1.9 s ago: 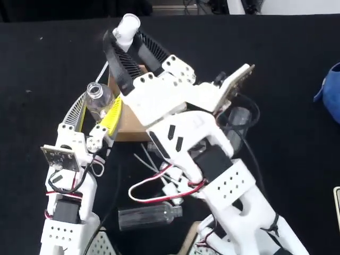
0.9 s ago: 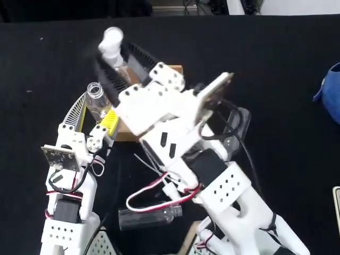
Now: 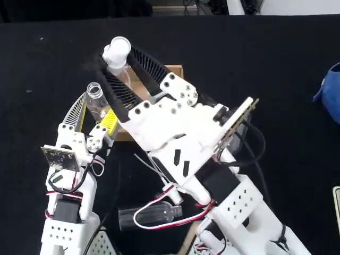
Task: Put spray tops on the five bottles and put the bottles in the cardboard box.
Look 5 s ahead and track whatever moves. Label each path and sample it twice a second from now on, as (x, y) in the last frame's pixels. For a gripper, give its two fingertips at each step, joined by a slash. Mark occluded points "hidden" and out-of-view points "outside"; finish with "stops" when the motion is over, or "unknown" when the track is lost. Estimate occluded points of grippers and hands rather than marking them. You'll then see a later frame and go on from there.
white spray top: (116, 55) (107, 57) (93, 67) (97, 79) (97, 81) (87, 80) (50, 78) hidden hidden hidden hidden
clear plastic bottle: (100, 104) (100, 104) (100, 104) (100, 104) (100, 104) (91, 103) (51, 102) (29, 107) (8, 112) hidden hidden
left gripper: (87, 92)/(121, 94) (87, 92)/(121, 94) (86, 93)/(121, 95) (87, 92)/(121, 94) (87, 92)/(121, 94) (77, 93)/(112, 93) (37, 96)/(72, 90) (20, 103)/(45, 94) (3, 109)/(18, 98) (0, 123)/(9, 108) (0, 139)/(4, 119)
right gripper: (99, 55)/(126, 45) (91, 57)/(117, 46) (80, 71)/(98, 58) (89, 80)/(126, 59) (134, 76)/(149, 68) (218, 113)/(233, 111) (228, 142)/(238, 141) (228, 143)/(238, 142) stops

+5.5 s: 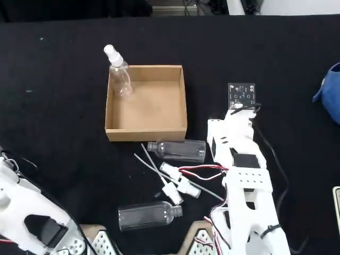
white spray top: hidden hidden hidden hidden hidden hidden hidden (59, 73) (93, 68) (97, 64) (100, 66)
clear plastic bottle: hidden hidden hidden hidden hidden hidden (12, 107) (66, 92) (100, 87) (108, 84) (110, 87)
left gripper: (0, 154)/(0, 131) (0, 157)/(0, 133) (0, 160)/(0, 136) (0, 161)/(0, 137) (0, 154)/(0, 131) (0, 139)/(1, 119) (7, 95)/(17, 85) (48, 70)/(80, 67) (85, 66)/(117, 66) (92, 65)/(123, 64) (95, 67)/(125, 66)

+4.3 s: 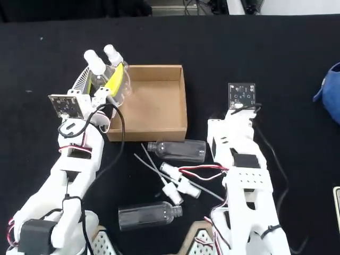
white spray top: (96, 63) (99, 65) (101, 66) (102, 65) (105, 71) (105, 73) (105, 72) (108, 74) (110, 77) (111, 78) (113, 77)
clear plastic bottle: (107, 83) (109, 86) (111, 86) (111, 86) (113, 91) (114, 92) (114, 92) (115, 94) (117, 97) stops
left gripper: (91, 64)/(122, 63) (94, 67)/(124, 65) (96, 67)/(126, 66) (97, 67)/(126, 65) (99, 72)/(128, 70) (99, 72)/(129, 71) (99, 72)/(129, 70) (101, 74)/(130, 74) (104, 78)/(132, 79) (105, 79)/(133, 80) (104, 78)/(135, 80)

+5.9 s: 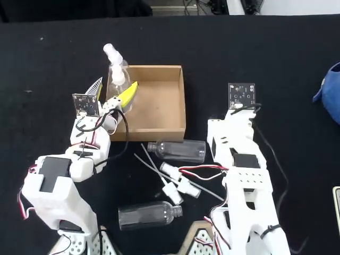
left gripper: (102, 77)/(138, 81) (99, 77)/(135, 82) (91, 85)/(126, 88) (82, 95)/(114, 96) (70, 103)/(98, 101) (47, 101)/(67, 96) (59, 98)/(78, 95) (81, 95)/(100, 94) (102, 92)/(123, 94) (109, 93)/(128, 95) (113, 94)/(132, 97)
right gripper: (228, 145)/(238, 143) (228, 145)/(238, 143) (228, 145)/(238, 143) (228, 145)/(238, 143) (228, 145)/(238, 143) (228, 145)/(238, 143) (201, 139)/(209, 137) (167, 131)/(174, 129) (133, 124)/(138, 121) (132, 111)/(137, 108) (136, 103)/(141, 100)

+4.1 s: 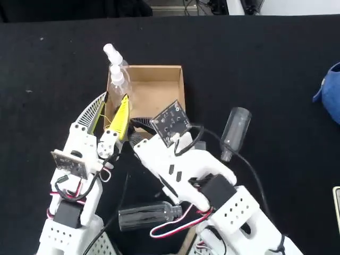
white spray top: hidden (184, 185) (184, 185) (184, 185) (184, 185) (184, 185) (184, 185) (184, 185) (185, 184) (187, 181) (188, 179)
white spray top: (170, 190) (170, 190) (170, 190) (170, 190) (170, 190) (170, 190) (170, 190) (170, 190) (170, 187) (169, 184) (169, 180)
left gripper: (107, 92)/(127, 94) (109, 93)/(129, 96) (114, 95)/(133, 98) (128, 102)/(143, 111) (121, 111)/(138, 118) (120, 134)/(136, 139) (129, 173)/(149, 182) (140, 195)/(151, 212) (144, 203)/(151, 225) stops
right gripper: (126, 123)/(131, 119) (134, 108)/(138, 105) (136, 103)/(140, 101) (141, 111)/(145, 109) (182, 108)/(195, 101) (218, 111)/(235, 106) (257, 129)/(273, 131) (270, 145)/(285, 148) (277, 154)/(291, 159) (279, 160)/(293, 165) (281, 165)/(295, 171)

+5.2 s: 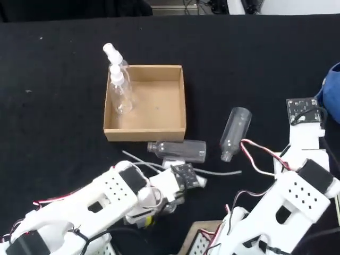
clear plastic bottle: (152, 210) (110, 182) (54, 176) (27, 184) (21, 190) (21, 190) (23, 191) (31, 176) (51, 158) (63, 147) (72, 142)
left gripper: (144, 201)/(148, 225) (96, 177)/(102, 200) (41, 173)/(51, 194) (15, 181)/(32, 202) (9, 185)/(37, 205) (7, 182)/(42, 198) (9, 181)/(41, 197) (18, 170)/(48, 179) (35, 153)/(62, 143) (48, 144)/(74, 131) (58, 140)/(84, 129)
right gripper: (282, 167)/(296, 173) (265, 157)/(280, 161) (227, 152)/(242, 150) (206, 158)/(220, 153) (205, 161)/(219, 156) (205, 161)/(219, 156) (205, 161)/(219, 156) (200, 164)/(213, 156) (180, 180)/(190, 166) (175, 188)/(184, 173) (175, 188)/(184, 174)

